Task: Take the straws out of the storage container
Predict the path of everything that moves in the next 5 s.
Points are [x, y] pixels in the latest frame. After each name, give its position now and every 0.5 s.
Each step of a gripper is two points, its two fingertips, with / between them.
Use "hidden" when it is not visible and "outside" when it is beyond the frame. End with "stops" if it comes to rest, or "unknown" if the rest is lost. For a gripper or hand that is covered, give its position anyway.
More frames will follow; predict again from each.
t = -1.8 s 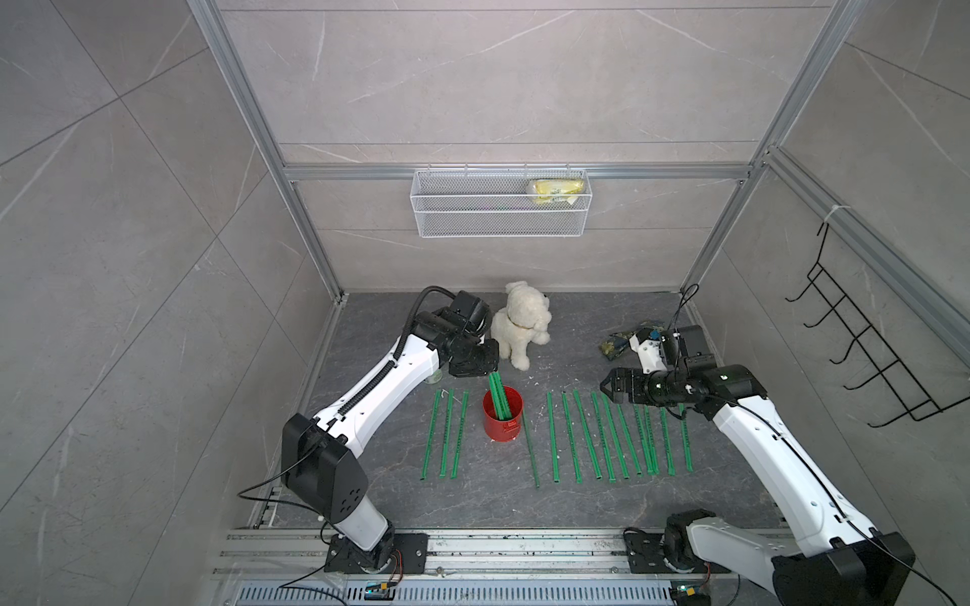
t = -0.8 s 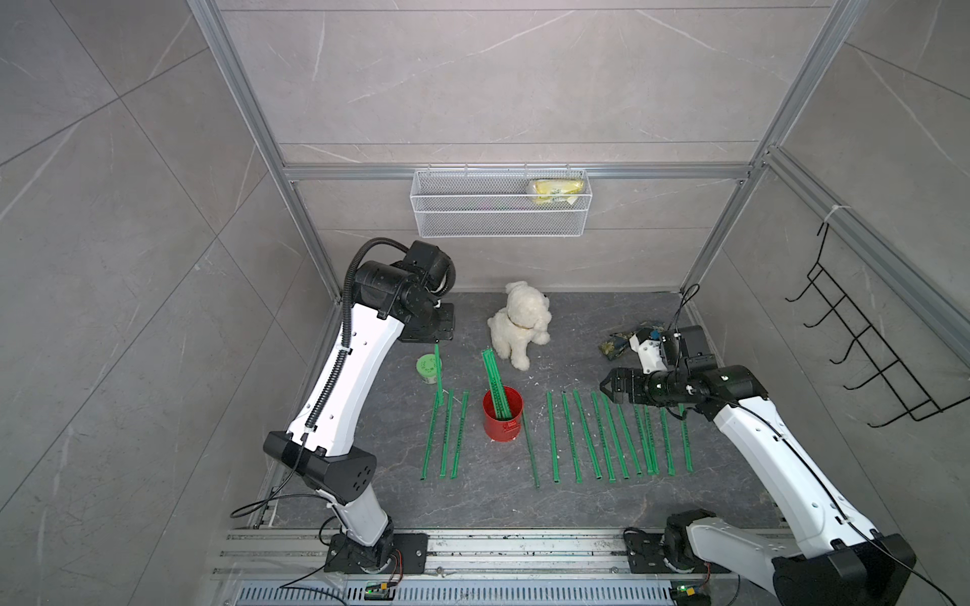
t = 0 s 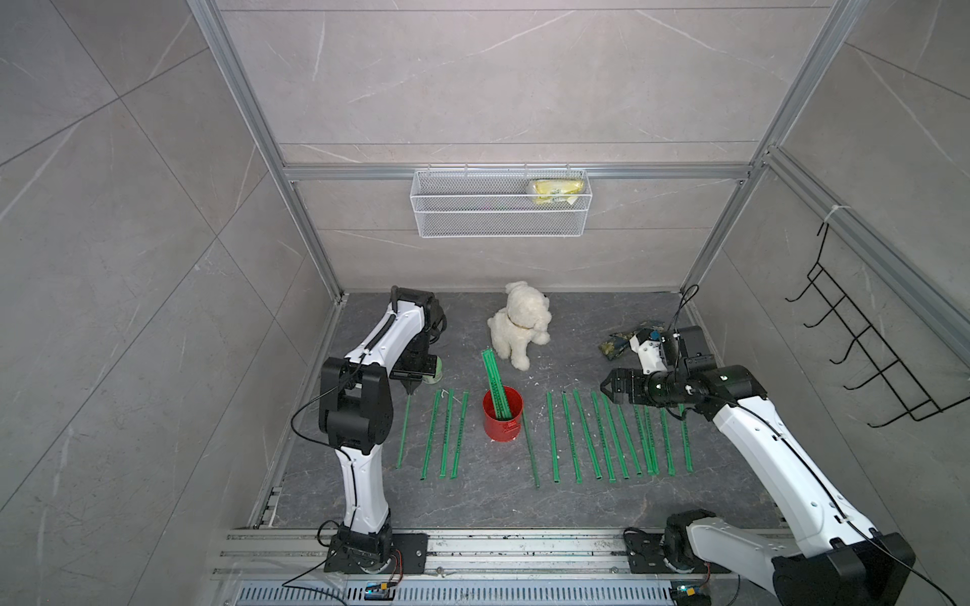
left gripper: [406, 394]/[412, 394] [411, 397]/[417, 397] [412, 401]/[418, 401] [412, 401]/[419, 401] [411, 400]/[422, 400] [414, 395]/[427, 395] [449, 389]/[461, 386] [485, 383]/[496, 377] [489, 381]/[499, 375] stops

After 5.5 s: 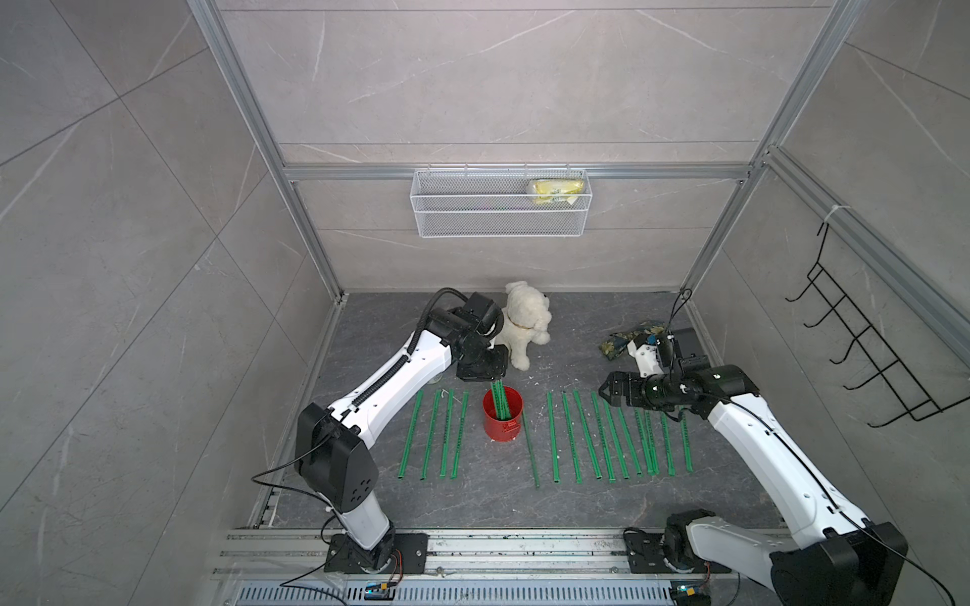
green straw: [497, 386] [489, 380] [442, 372] [389, 391] [390, 414] [394, 424] stops
left gripper: [494, 380]/[500, 377] [484, 361]/[490, 360] [438, 346]/[444, 346] [388, 363]/[394, 363] [391, 387]/[397, 387] [394, 394]/[400, 394] [395, 396]/[401, 396] [395, 398]/[405, 397] [401, 386]/[416, 385] [443, 378]/[458, 374] [482, 382]/[494, 376]

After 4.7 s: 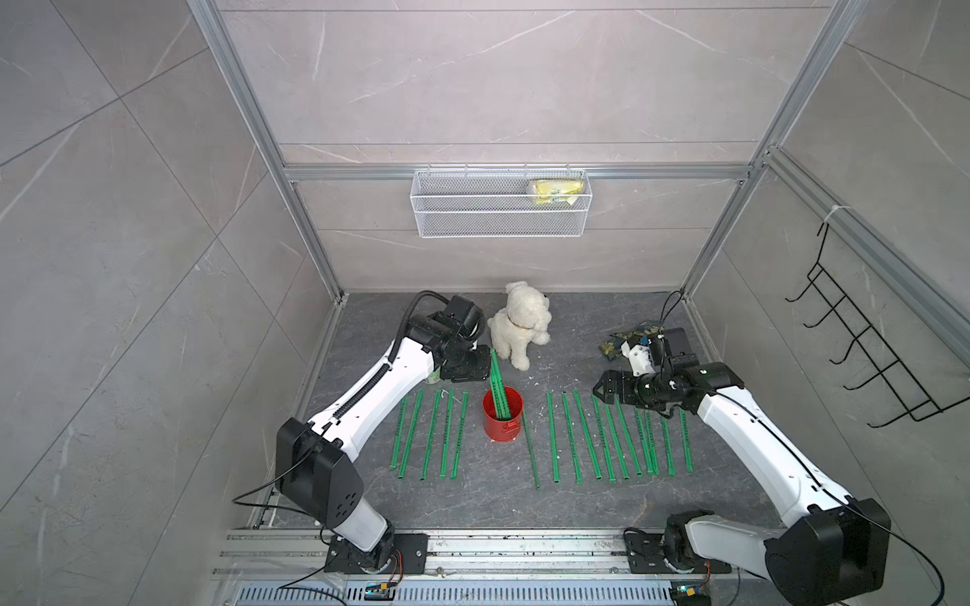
green straw: [500, 385] [500, 385] [500, 385] [502, 385] [501, 387] [497, 385] [488, 371] [443, 365] [383, 385] [382, 417] [385, 426]
left gripper: [476, 380]/[488, 374] [488, 383]/[499, 377] [490, 385]/[500, 379] [493, 386]/[502, 381] [495, 385]/[503, 382] [492, 381]/[498, 379] [480, 353]/[486, 352] [435, 341]/[441, 341] [380, 362]/[386, 362] [383, 391]/[389, 391] [386, 404]/[393, 404]

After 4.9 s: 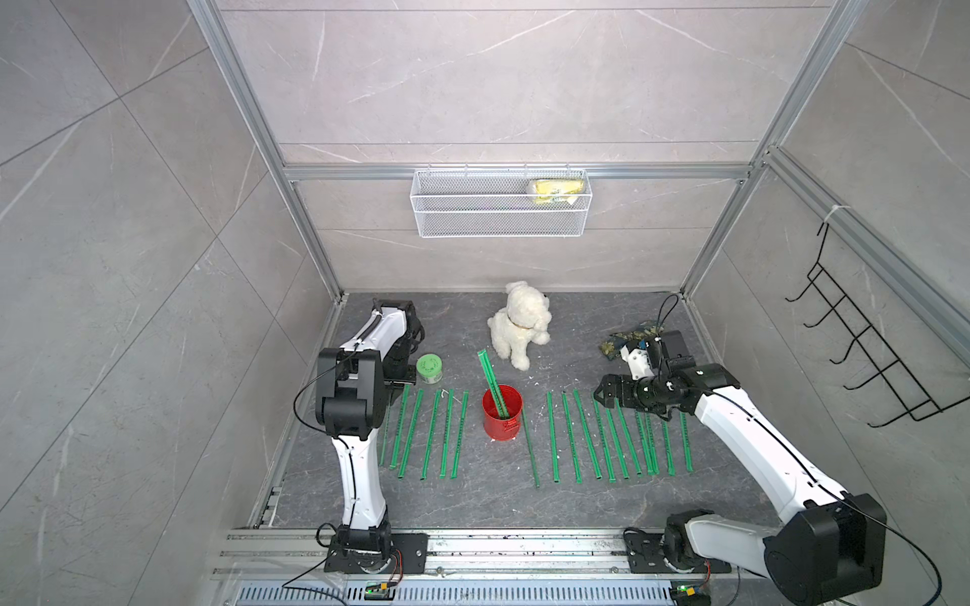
green straw: [496, 385] [496, 385] [496, 385] [496, 385] [496, 385] [496, 385] [497, 385] [498, 385] [497, 385] [493, 385] [461, 367]
left gripper: [386, 403]/[393, 403] [386, 406]/[393, 406] [385, 406]/[397, 405] [388, 389]/[405, 388] [443, 386]/[457, 381] [480, 384]/[491, 378] [486, 383]/[497, 378] [491, 380]/[500, 375] [491, 379]/[498, 375] [489, 379]/[495, 377] [456, 355]/[462, 354]

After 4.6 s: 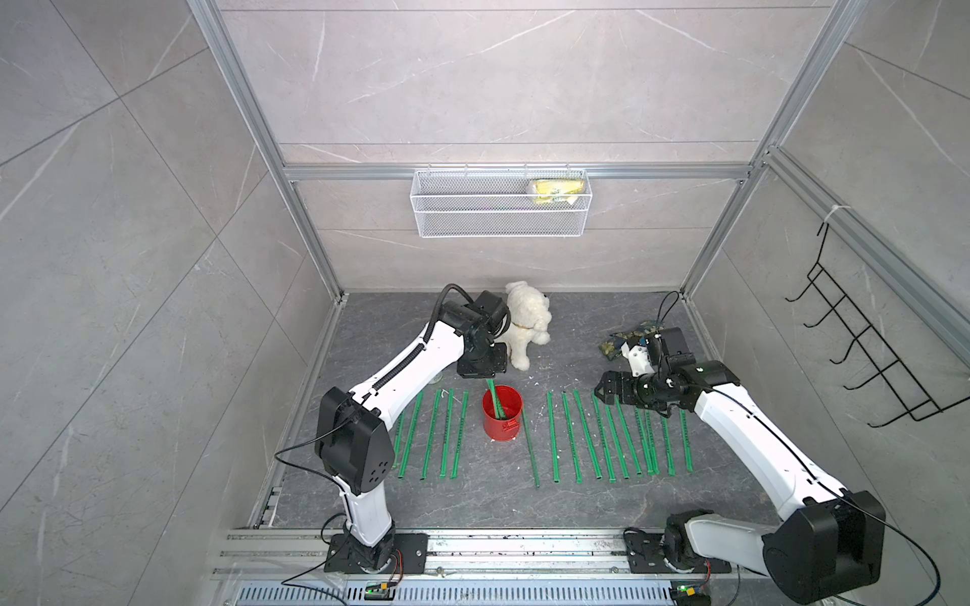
green straw: [493, 385] [453, 362] [414, 339] [356, 379] hidden hidden [376, 423] stops
left gripper: [488, 379]/[494, 377] [448, 348]/[454, 348] [408, 318]/[414, 318] [356, 358]/[362, 358] [373, 383]/[379, 383] [376, 394]/[382, 394] [377, 398]/[383, 398] [377, 401]/[386, 401] [378, 393]/[392, 392] [384, 385]/[402, 383] [467, 382]/[484, 378]

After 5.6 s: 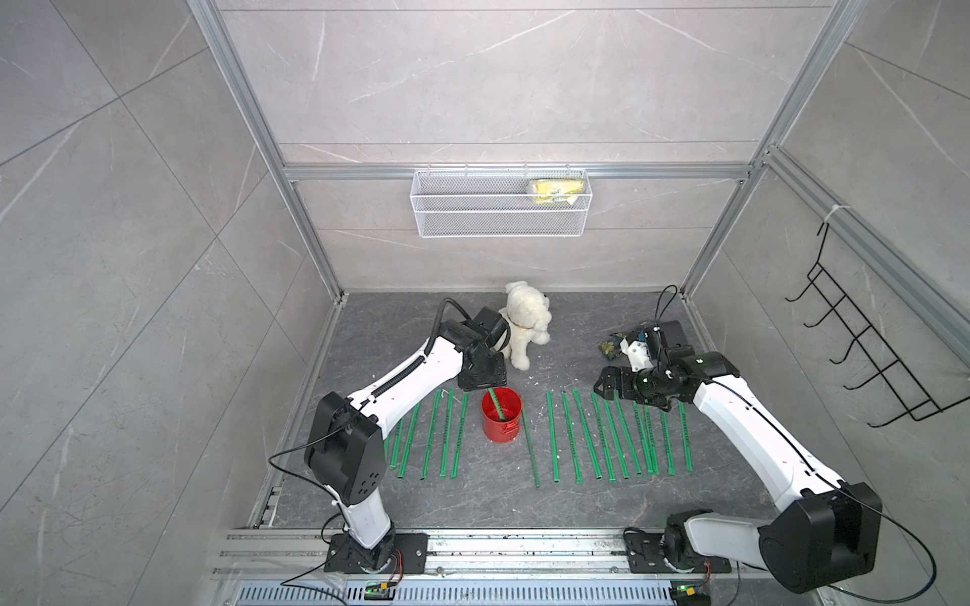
green straw: [490, 388] [493, 389] [500, 384] [480, 369] [446, 359] hidden hidden hidden hidden [370, 426] [370, 426]
left gripper: [485, 389]/[499, 386] [490, 391]/[497, 389] [495, 376]/[501, 376] [475, 350]/[481, 350] [430, 346]/[436, 346] [401, 363]/[407, 363] [372, 380]/[379, 380] [370, 392]/[377, 392] [371, 398]/[377, 398] [371, 401]/[380, 401] [371, 401]/[385, 401]

